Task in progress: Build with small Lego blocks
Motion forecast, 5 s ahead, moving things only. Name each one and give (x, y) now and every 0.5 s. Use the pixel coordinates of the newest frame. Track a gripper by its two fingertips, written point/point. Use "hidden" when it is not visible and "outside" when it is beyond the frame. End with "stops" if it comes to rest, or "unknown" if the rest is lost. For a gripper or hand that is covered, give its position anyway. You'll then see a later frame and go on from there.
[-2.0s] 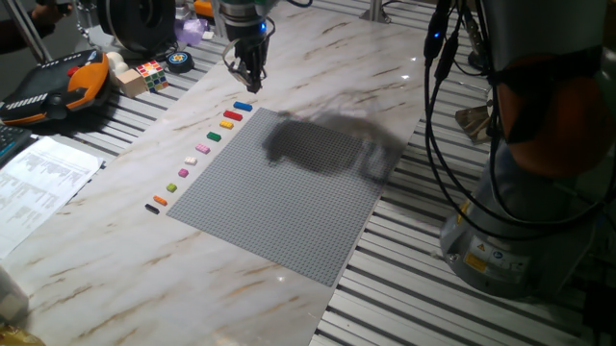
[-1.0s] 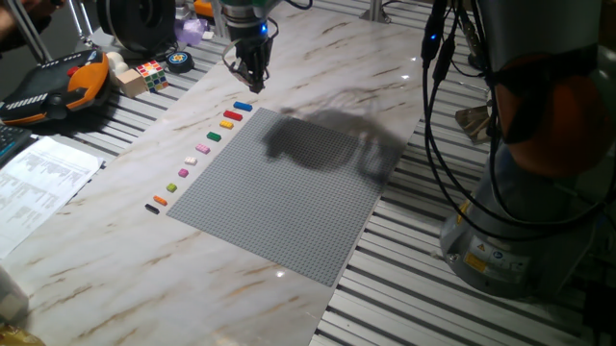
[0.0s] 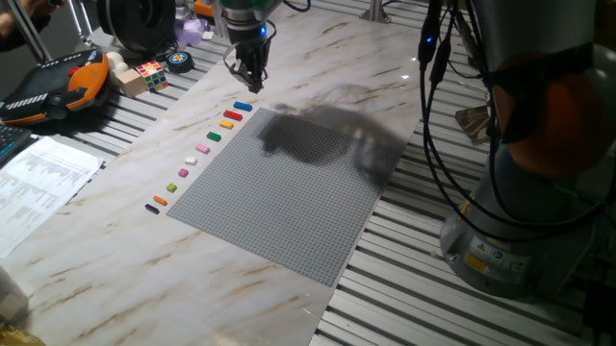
gripper: (255, 89)/(255, 89) (249, 90)/(253, 85) (249, 96)/(252, 93) (247, 98)/(249, 95) (244, 100)/(247, 95) (240, 102)/(245, 96) (241, 105)/(247, 98) stops

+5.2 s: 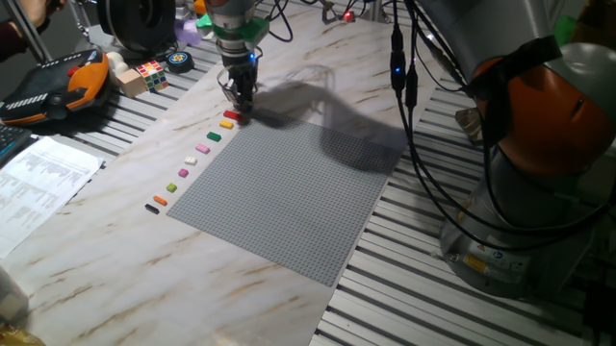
blue Lego brick: (243, 106) (243, 106) (243, 106) (243, 106) (243, 106) (243, 106) (244, 106) (244, 106) (244, 106) (248, 101) (258, 106)
gripper: (244, 108)/(250, 101) (243, 110)/(249, 102) (244, 110)/(249, 103) (245, 107)/(248, 105) (245, 106)/(247, 104) (245, 107)/(248, 104) (241, 111)/(251, 99) (243, 111)/(249, 103) (244, 109)/(247, 106) (246, 104)/(249, 101) (258, 110)/(261, 106)

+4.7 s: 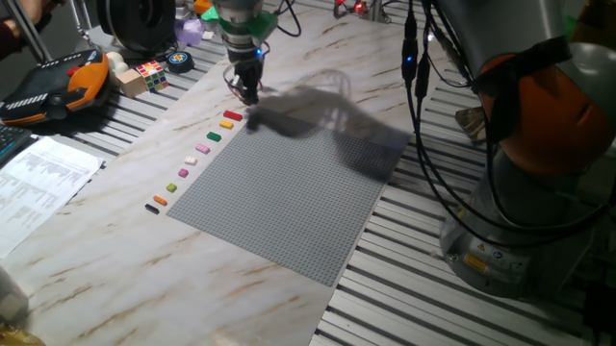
blue Lego brick: (250, 99) (264, 111) stops
gripper: (249, 102)/(252, 99) (262, 113)/(265, 109) (266, 115)/(269, 111) stops

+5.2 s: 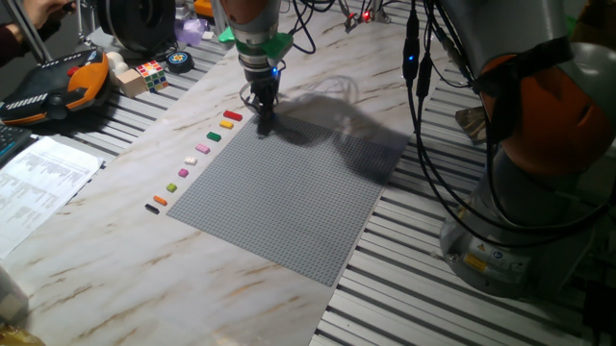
gripper: (267, 118)/(270, 114) (266, 119)/(271, 113) (263, 120)/(272, 110) (263, 118)/(272, 108) (263, 117)/(271, 107) (250, 113)/(259, 103) (240, 114)/(248, 105) (234, 116)/(241, 109) (232, 118)/(239, 111) stops

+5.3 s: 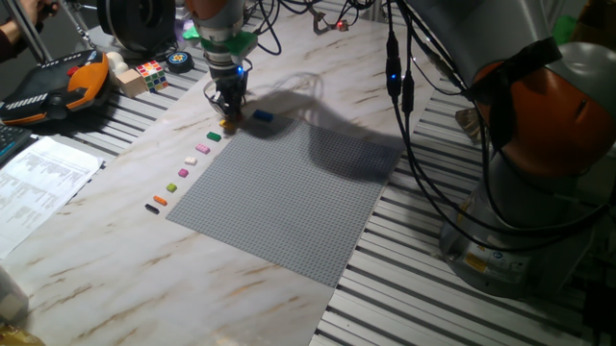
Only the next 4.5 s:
red Lego brick: (233, 115) (233, 115) (233, 115) (239, 110) (252, 112) (259, 123) stops
gripper: (233, 119)/(238, 114) (233, 119)/(237, 114) (234, 117)/(237, 114) (238, 112)/(241, 109) (253, 116)/(256, 112) (258, 122)/(261, 118) stops

